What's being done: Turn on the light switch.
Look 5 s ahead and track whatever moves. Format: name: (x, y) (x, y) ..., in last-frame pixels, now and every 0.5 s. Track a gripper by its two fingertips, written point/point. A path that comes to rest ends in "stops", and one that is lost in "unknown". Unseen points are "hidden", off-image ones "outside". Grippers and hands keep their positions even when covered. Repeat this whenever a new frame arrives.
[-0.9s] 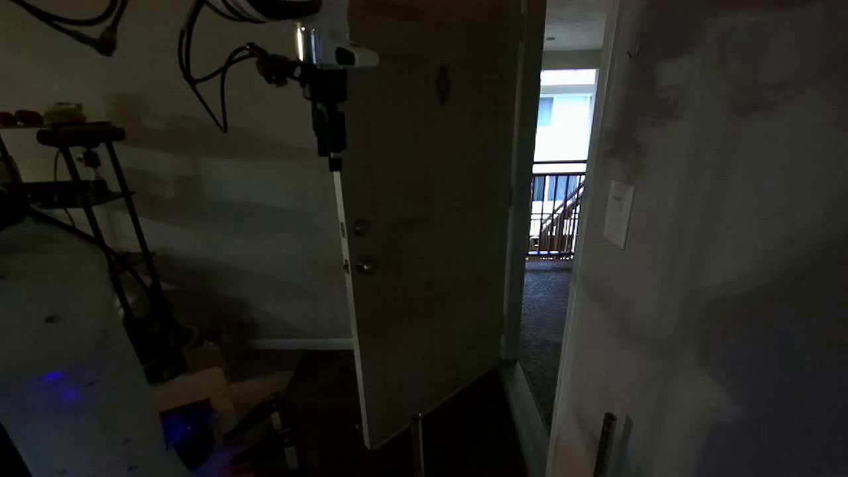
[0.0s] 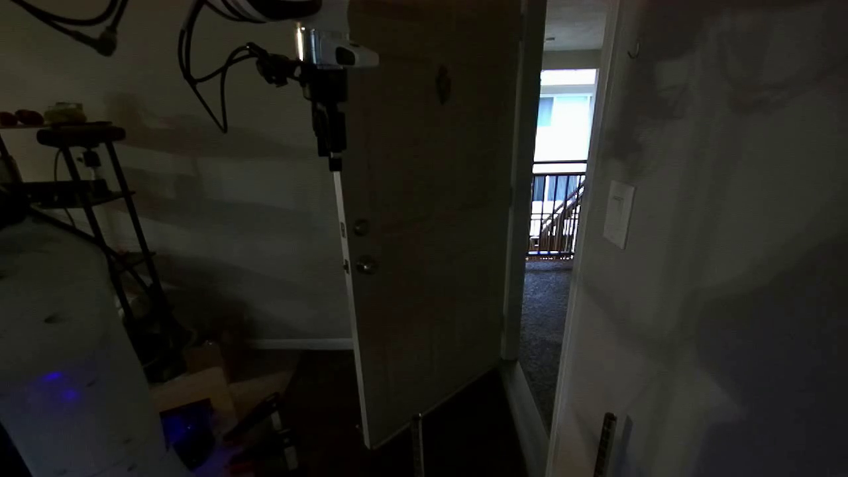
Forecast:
gripper: (336, 171)/(326, 158) (336, 171)/(326, 158) (347, 174)/(337, 160) (384, 192)/(374, 176) (427, 197)/(418, 182) (468, 196)/(464, 191) (512, 204)/(511, 204) (540, 206)/(540, 206) (564, 201)/(564, 201) (584, 207)/(583, 207) (598, 207)/(597, 207)

